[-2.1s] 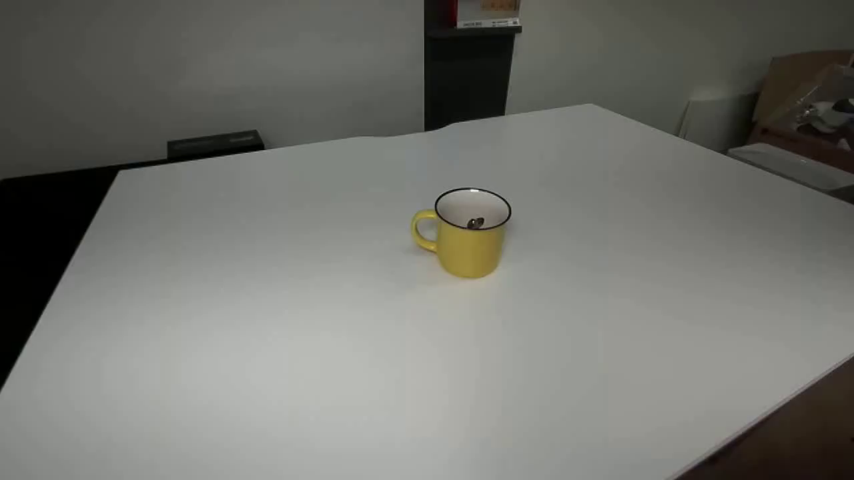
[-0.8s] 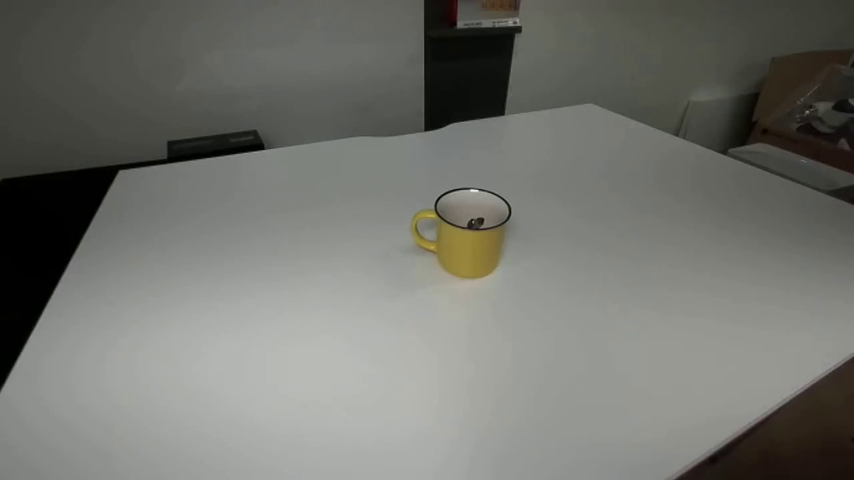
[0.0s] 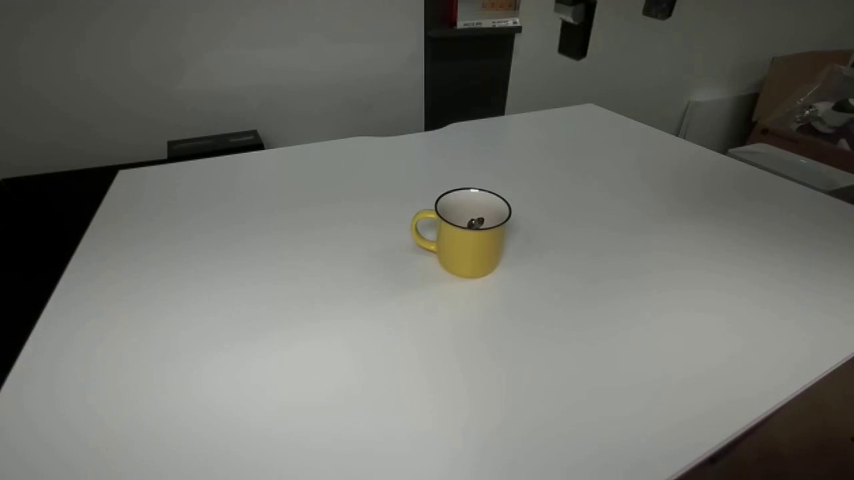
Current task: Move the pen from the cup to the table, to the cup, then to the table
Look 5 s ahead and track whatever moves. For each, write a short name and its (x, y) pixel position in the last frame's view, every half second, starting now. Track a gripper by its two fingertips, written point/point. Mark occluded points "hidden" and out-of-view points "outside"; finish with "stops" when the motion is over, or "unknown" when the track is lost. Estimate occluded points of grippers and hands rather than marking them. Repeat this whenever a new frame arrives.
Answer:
black and grey marker pen: (471, 236) (471, 236) (471, 236) (471, 236) (471, 236) (470, 236) (468, 236) (476, 209) (490, 169) (495, 166) (500, 163)
gripper: (652, 12)/(575, 48) (641, 40)/(566, 77) (600, 107)/(517, 135) (534, 175)/(457, 195) (502, 201)/(430, 218) (493, 211)/(431, 222) (478, 218)/(454, 220) (488, 206)/(475, 207) (497, 153)/(484, 154) (521, 60)/(507, 61) (546, 79)/(534, 79)

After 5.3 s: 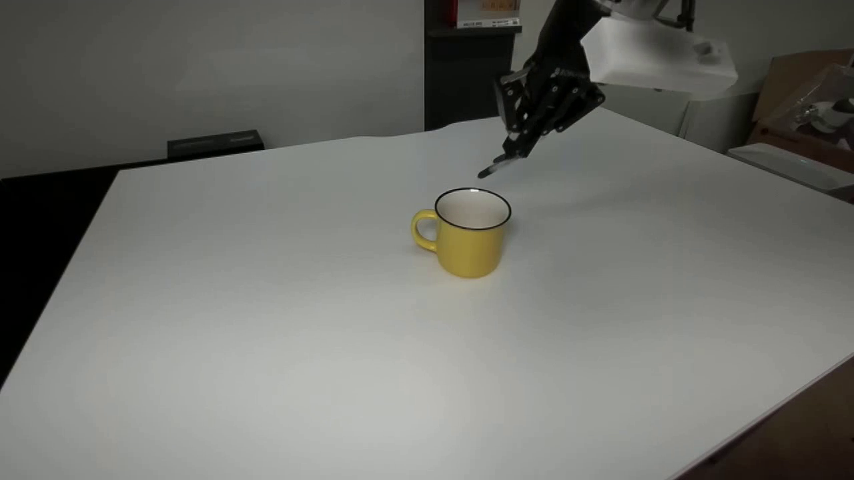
black and grey marker pen: (503, 161) (501, 183) (521, 190) (519, 224) stops
gripper: (519, 151)/(509, 151) (523, 178)/(516, 178) (547, 179)/(541, 179) (560, 189)/(536, 190) (597, 139)/(549, 145) (622, 129)/(561, 149) (570, 157)/(513, 179) (548, 161)/(497, 178) (547, 177)/(511, 187) (556, 194)/(523, 205) (550, 196)/(510, 210)

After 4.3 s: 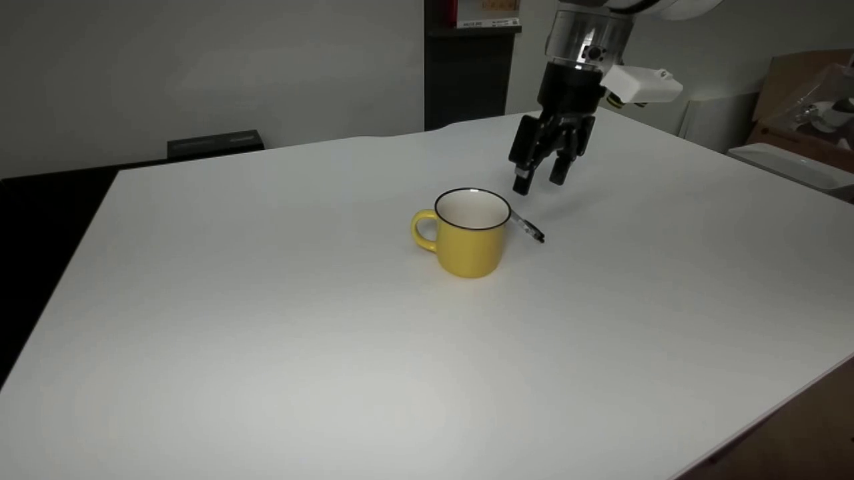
black and grey marker pen: (520, 223) (520, 223) (520, 223) (522, 222) (525, 206) (526, 176) (527, 160) (520, 158) (499, 179) (488, 190) (485, 206)
gripper: (555, 183)/(522, 193) (554, 197)/(516, 209) (541, 205)/(508, 217) (528, 218)/(516, 223) (527, 211)/(520, 214) (531, 162)/(523, 164) (537, 125)/(528, 127) (523, 168)/(513, 169) (500, 186)/(489, 186) (491, 198)/(480, 198) (490, 201)/(479, 200)

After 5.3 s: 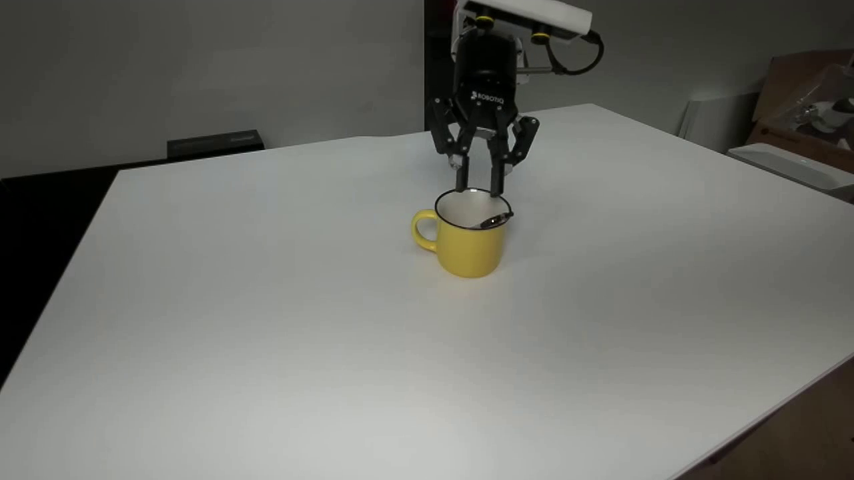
gripper: (496, 198)/(465, 193) (496, 171)/(436, 162) (495, 121)/(434, 129) (493, 64)/(438, 84) (492, 65)/(437, 84) (491, 66)/(437, 85) (511, 96)/(463, 124) (547, 156)/(502, 189) (556, 192)/(511, 223) (547, 202)/(501, 233) (529, 195)/(483, 225)

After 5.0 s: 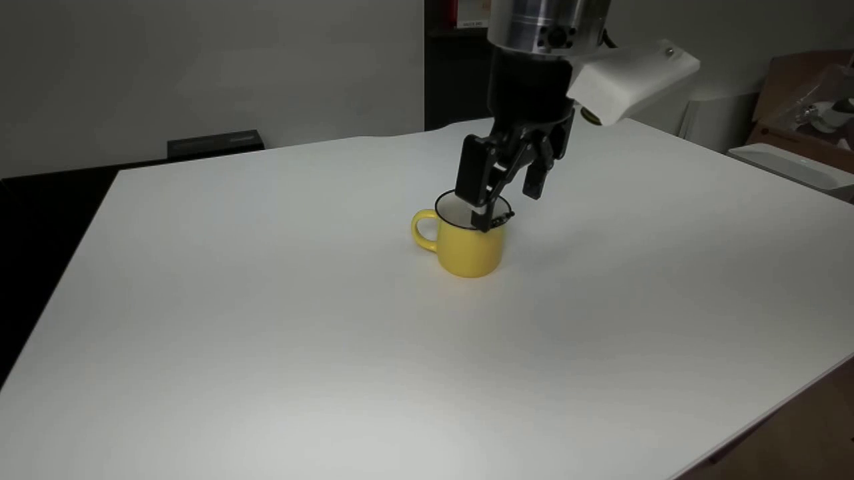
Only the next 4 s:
black and grey marker pen: (480, 228) (480, 228) (479, 227) (475, 213) (477, 148) (507, 71) (538, 79) (520, 136) (520, 166)
yellow mug: (464, 233) (464, 233) (464, 233) (460, 230) (450, 224) stops
gripper: (529, 195)/(483, 225) (524, 206)/(485, 231) (509, 218)/(494, 227) (501, 210)/(492, 215) (498, 140)/(489, 145) (546, 48)/(536, 52) (579, 67)/(569, 69) (540, 137)/(531, 138) (543, 164)/(535, 165)

